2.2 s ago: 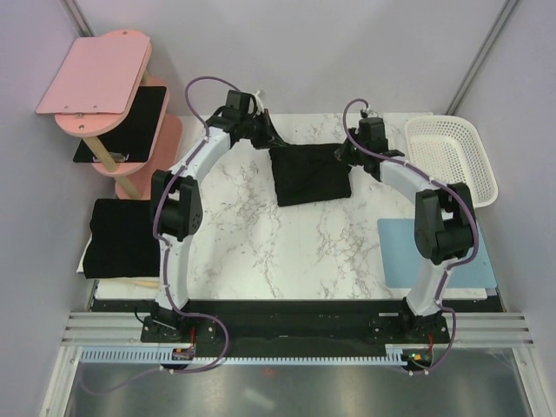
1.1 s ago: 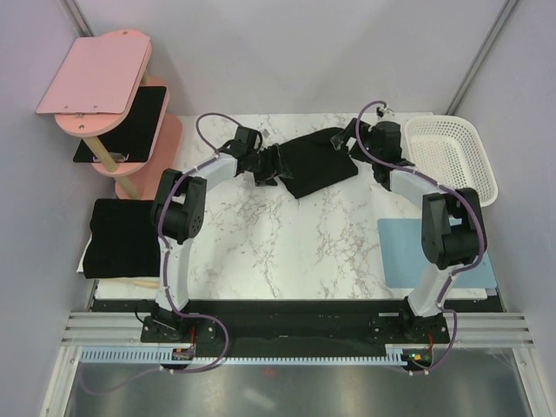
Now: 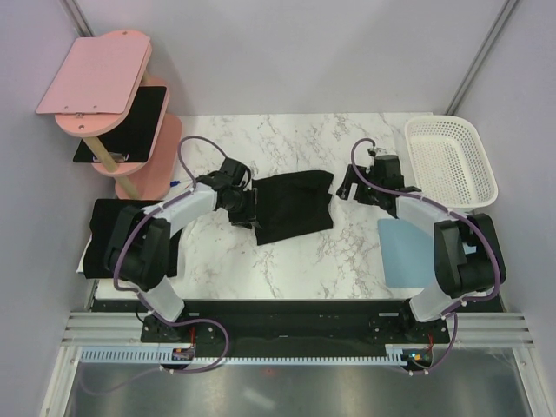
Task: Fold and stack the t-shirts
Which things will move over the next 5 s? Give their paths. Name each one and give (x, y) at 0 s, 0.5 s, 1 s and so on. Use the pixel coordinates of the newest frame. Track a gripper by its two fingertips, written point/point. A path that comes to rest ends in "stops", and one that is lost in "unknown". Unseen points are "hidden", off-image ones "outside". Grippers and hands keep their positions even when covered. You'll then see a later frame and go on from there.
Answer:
stack of folded t-shirts: (131, 241) (131, 241) (131, 241) (131, 241) (131, 241) (131, 241) (131, 241) (131, 241) (135, 239) (161, 234) (192, 227)
robot's left gripper: (253, 227)/(262, 225) (259, 197)/(259, 197) (279, 212)/(279, 212) (279, 209)/(279, 209) (278, 213)/(278, 213) (259, 197)/(270, 197) (211, 219)/(234, 220) (180, 232)/(199, 234) (176, 237)/(176, 237) (210, 225)/(210, 225) (228, 209)/(251, 209)
robot's right gripper: (338, 192)/(360, 197) (308, 184)/(308, 184) (303, 193)/(303, 193) (303, 183)/(303, 183) (304, 169)/(304, 169) (314, 185)/(314, 185) (321, 186)/(324, 186) (338, 179)/(342, 180) (335, 183)/(339, 183) (335, 189)/(339, 190) (331, 202)/(331, 202)

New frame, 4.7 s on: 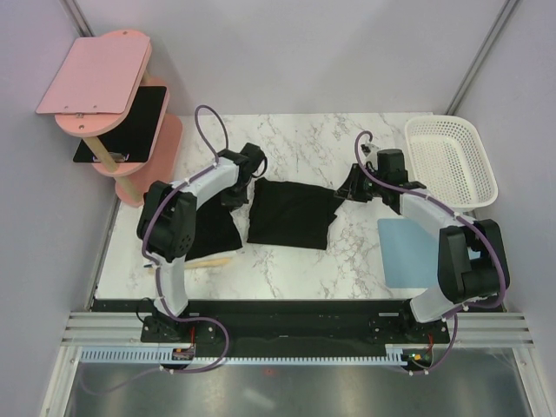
black t-shirt: (293, 214) (293, 214) (297, 212) (301, 209) (308, 209) (275, 203) (235, 202) (206, 203) (194, 209) (189, 215) (189, 215)
robot's left gripper: (229, 211)/(230, 211) (241, 201)/(267, 201) (253, 206)/(280, 205) (257, 207)/(281, 203) (280, 208)/(280, 208) (270, 179)/(270, 179) (224, 184)/(224, 184) (186, 181)/(186, 181) (166, 201)/(166, 201) (138, 211)/(159, 202) (151, 211)/(180, 197)
robot's right gripper: (335, 194)/(339, 195) (313, 219)/(313, 219) (318, 220)/(318, 220) (327, 214)/(327, 214) (320, 210)/(342, 211) (327, 201)/(350, 201) (326, 209)/(348, 210) (324, 214)/(345, 216) (321, 218)/(341, 220) (311, 217)/(331, 219) (280, 220)/(291, 219)

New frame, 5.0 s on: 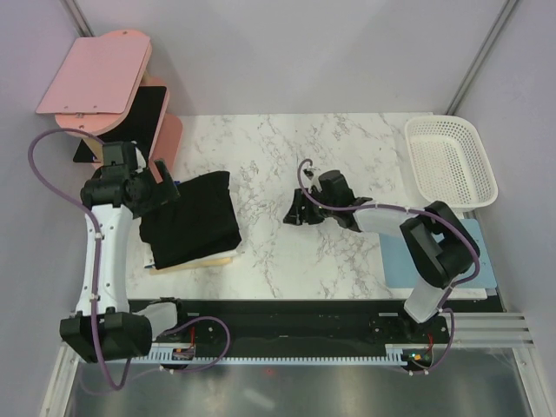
robot's left gripper: (147, 210)/(177, 196) (194, 211)/(218, 201) (201, 201)/(221, 193) (171, 198)/(195, 189) (161, 195)/(179, 188) (152, 208)/(168, 196) (156, 207)/(169, 198) (163, 204)/(163, 204) (152, 208)/(152, 208) (146, 202)/(146, 202) (146, 202)/(146, 202)
robot's right gripper: (284, 221)/(296, 219) (239, 217)/(239, 217) (222, 229)/(222, 229) (223, 244)/(223, 244) (228, 207)/(237, 205) (218, 181)/(224, 180) (217, 186)/(222, 185) (213, 198)/(218, 198) (216, 197)/(216, 197) stops

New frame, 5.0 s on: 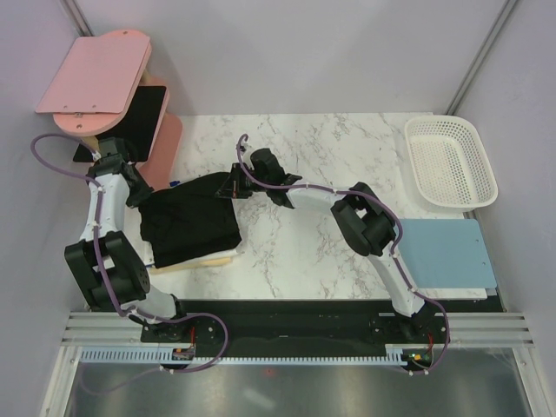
robot's left gripper: (146, 202)/(146, 202) (145, 202)/(145, 202) (137, 206)/(152, 196) (129, 193)/(152, 177) (161, 189)/(161, 188) (212, 199)/(212, 199) (217, 211)/(217, 211) (205, 218)/(205, 218) (217, 198)/(217, 198) (247, 220)/(247, 220) (250, 233)/(250, 233)
robot's right gripper: (218, 195)/(218, 195) (222, 192)/(222, 192) (220, 188)/(237, 188) (226, 185)/(244, 185) (233, 194)/(252, 194) (247, 191)/(265, 192) (255, 191)/(273, 193) (257, 189)/(275, 191) (257, 189)/(274, 192) (259, 187)/(277, 191) (263, 190)/(281, 194)

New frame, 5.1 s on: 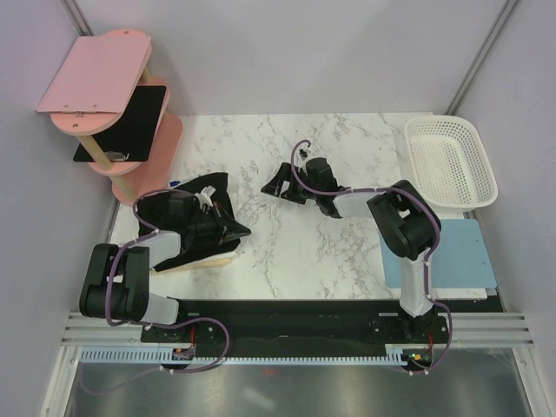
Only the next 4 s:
black t-shirt: (187, 216) (189, 217) (189, 217) (189, 217) (175, 223) (153, 232) (142, 237) stops
stack of folded t-shirts: (190, 228) (190, 228) (190, 228) (190, 228) (178, 233) (156, 242) (145, 246) stops
robot's left gripper: (250, 231)/(250, 231) (249, 172)/(264, 167) (272, 209)/(272, 209) (254, 223)/(254, 223) (232, 231)/(232, 231) (198, 243)/(198, 243) (193, 239)/(198, 238) (214, 192)/(242, 190) (235, 166)/(261, 165)
robot's right gripper: (263, 190)/(281, 195) (285, 184)/(305, 188) (324, 167)/(345, 173) (330, 170)/(351, 177) (328, 176)/(348, 183) (325, 173)/(345, 180) (325, 175)/(345, 182) (335, 174)/(356, 181) (358, 168)/(383, 175)

